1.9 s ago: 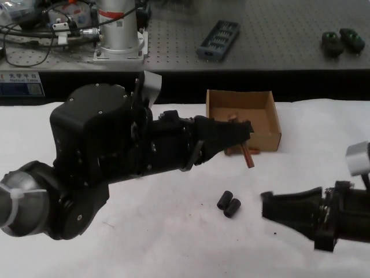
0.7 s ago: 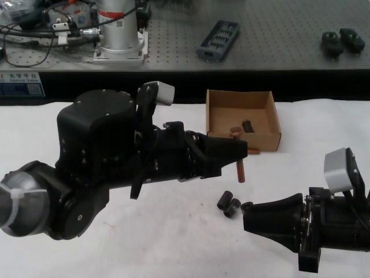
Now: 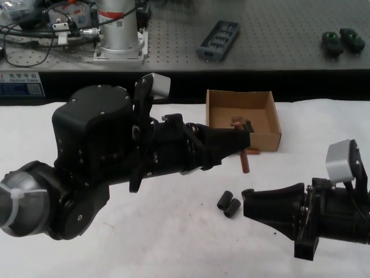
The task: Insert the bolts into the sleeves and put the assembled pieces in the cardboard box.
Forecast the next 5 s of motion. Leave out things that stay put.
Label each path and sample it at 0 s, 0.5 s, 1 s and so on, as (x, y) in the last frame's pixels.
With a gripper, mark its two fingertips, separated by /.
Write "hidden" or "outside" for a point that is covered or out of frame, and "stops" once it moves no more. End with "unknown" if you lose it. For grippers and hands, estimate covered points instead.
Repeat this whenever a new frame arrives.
rusty bolt: (242, 144) (242, 144) (245, 154) (248, 162) (249, 167) (252, 169) (256, 139) (241, 108) (226, 123) (215, 122) (214, 122)
black sleeve: (249, 201) (250, 191) (250, 189) (251, 187) (251, 186) (253, 180) (255, 133) (241, 104) (226, 120) (216, 118) (214, 118)
bolt with black sleeve: (248, 127) (248, 127) (248, 127) (248, 127) (248, 127) (248, 127) (248, 127) (253, 128) (261, 129) (266, 130) (266, 130)
robot's left gripper: (241, 139)/(244, 140) (241, 139)/(244, 139) (241, 141)/(244, 141) (252, 158)/(255, 159) (252, 161)/(256, 162) (244, 164)/(258, 170) (148, 123)/(169, 135) (107, 165)/(123, 173) (105, 174)/(120, 182) (109, 151)/(124, 160) (109, 151)/(124, 160)
robot's right gripper: (251, 204)/(254, 200) (252, 196)/(254, 193) (252, 193)/(255, 189) (252, 191)/(254, 188) (252, 190)/(254, 187) (251, 185)/(254, 182) (257, 142)/(260, 140) (239, 101)/(243, 101) (250, 91)/(266, 92) (289, 155)/(306, 150) (321, 204)/(330, 188)

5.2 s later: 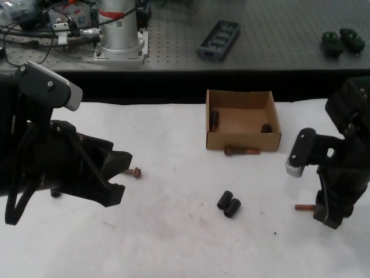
rusty bolt: (317, 207) (317, 207) (317, 207) (317, 207) (317, 207) (317, 207) (317, 207) (317, 207) (310, 197) (290, 183) (230, 173)
robot's left gripper: (109, 151)/(124, 160) (110, 159)/(125, 168) (198, 154)/(209, 166) (265, 190)/(273, 208) (300, 178)/(307, 195) (313, 192)/(318, 209) (318, 205)/(322, 219) (316, 206)/(320, 220) (306, 201)/(307, 205) (300, 178)/(302, 182) (245, 131)/(246, 135)
robot's right gripper: (321, 216)/(327, 197) (321, 204)/(328, 191) (327, 123)/(343, 116) (355, 128)/outside outside outside outside outside outside outside outside

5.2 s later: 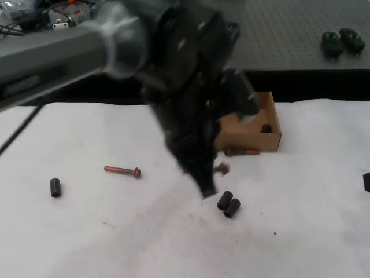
rusty bolt: (206, 170) (175, 200) (145, 231) (132, 244) (132, 246) (133, 253) (154, 149) (124, 118) (119, 114) (123, 117) (123, 117)
robot's left gripper: (216, 150)/(217, 154) (139, 225)/(141, 229) (122, 228)/(131, 247) (119, 232)/(129, 253) (130, 242)/(139, 262) (138, 250)/(140, 254) (156, 138)/(161, 140) (124, 109)/(130, 110) (117, 102)/(122, 102) (121, 104)/(127, 104) (121, 104)/(127, 104)
robot's right gripper: outside (369, 169)/outside (368, 169)/outside (367, 169)/outside (367, 168)/outside (365, 169)/outside (275, 175)/(291, 179) (238, 198)/(255, 203) (241, 199)/(258, 206) (225, 182)/(241, 190) (233, 190)/(249, 198)

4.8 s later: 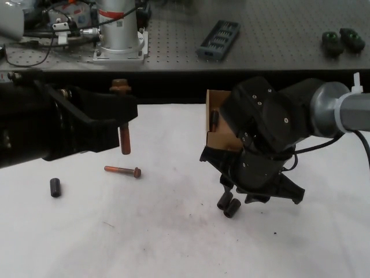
rusty bolt: (123, 116) (124, 117) (125, 118) (149, 92) (176, 89) (207, 100) (237, 112) (251, 123) (255, 131) (262, 128) (269, 124)
black sleeve: (232, 208) (232, 208) (236, 210) hidden hidden hidden (256, 175) stops
robot's left gripper: (121, 104)/(127, 104) (122, 104)/(127, 105) (123, 105)/(129, 106) (124, 96)/(130, 97) (189, 77)/(194, 77) (233, 84)/(237, 83) (249, 101)/(253, 100) (252, 121)/(255, 122) (268, 127)/(271, 128) (275, 129)/(279, 130) (272, 116)/(276, 117)
robot's right gripper: (233, 189)/(249, 197) (232, 202)/(247, 210) (229, 208)/(244, 216) (234, 210)/(241, 210) (251, 154)/(256, 153) (261, 202)/(264, 199) (259, 194)/(262, 190) (256, 179)/(258, 175) stops

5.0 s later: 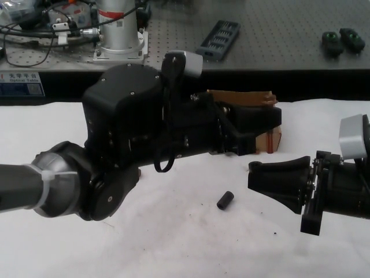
rusty bolt: (269, 124) (265, 127) (261, 129) (260, 133) (260, 136) (263, 137) (265, 151) (270, 106) (254, 94) hidden hidden
black sleeve: (255, 173) (257, 169) (259, 168) (259, 168) (259, 165) (261, 156) (265, 145) (268, 102) (253, 89) hidden hidden
robot's left gripper: (272, 116)/(276, 117) (266, 120)/(270, 121) (264, 118)/(268, 119) (263, 126)/(267, 127) (265, 128)/(268, 129) (266, 127)/(270, 127) (235, 118)/(248, 123) (154, 119)/(167, 123) (122, 122)/(134, 126) (117, 142)/(130, 147) (116, 166)/(128, 172)
robot's right gripper: (256, 178)/(258, 174) (258, 174)/(260, 170) (259, 172)/(262, 168) (259, 172)/(262, 169) (260, 160)/(263, 157) (260, 157)/(263, 154) (268, 154)/(271, 152) (258, 103)/(262, 103) (249, 88)/(257, 88) (248, 133)/(257, 129) (241, 150)/(247, 141)

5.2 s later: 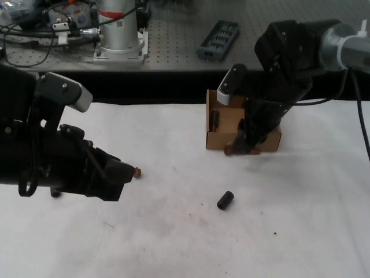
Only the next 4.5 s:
robot's right gripper: (239, 144)/(244, 134) (244, 146)/(249, 135) (242, 157)/(247, 146) (243, 158)/(246, 152) (243, 139)/(245, 136) (249, 136)/(250, 134) (248, 134)/(249, 132) (249, 142)/(250, 140) (249, 147)/(250, 146) (245, 151)/(246, 150)

